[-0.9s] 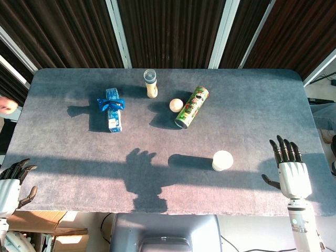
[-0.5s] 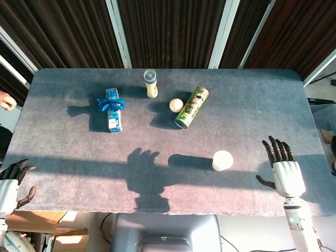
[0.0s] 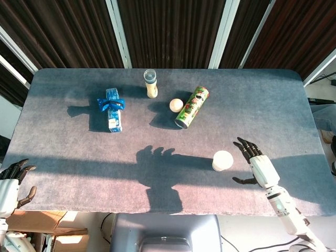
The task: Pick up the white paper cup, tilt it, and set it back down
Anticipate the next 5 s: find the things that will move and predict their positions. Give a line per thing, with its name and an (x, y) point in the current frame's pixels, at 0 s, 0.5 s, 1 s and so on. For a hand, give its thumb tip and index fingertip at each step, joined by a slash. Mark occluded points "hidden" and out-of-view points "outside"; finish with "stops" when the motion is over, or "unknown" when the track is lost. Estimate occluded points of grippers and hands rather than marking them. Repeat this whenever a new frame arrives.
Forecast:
white paper cup: (223, 161) (223, 161) (222, 161) (224, 160) (236, 166) (245, 170) (242, 166) (240, 153) (244, 149) stops
right robot hand: (233, 178)/(234, 142) (217, 178)/(215, 144) (213, 171)/(209, 149) (214, 165)/(211, 153) (226, 169)/(221, 158) (235, 173)/(227, 161) (232, 174)/(221, 152) (243, 174)/(232, 145) (259, 172)/(253, 141) (254, 167)/(254, 136) (244, 162)/(244, 134)

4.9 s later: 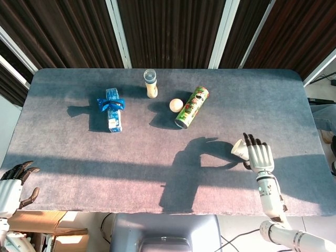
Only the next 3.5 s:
white paper cup: (243, 150) (244, 148) (241, 146) (236, 145) (229, 148) (224, 154) (223, 157) (223, 157)
right robot hand: (244, 163)/(244, 133) (245, 158)/(243, 138) (243, 155)/(239, 137) (238, 153)/(234, 138) (234, 154)/(227, 142) (234, 158)/(222, 144) (238, 157)/(224, 139) (240, 157)/(225, 133)

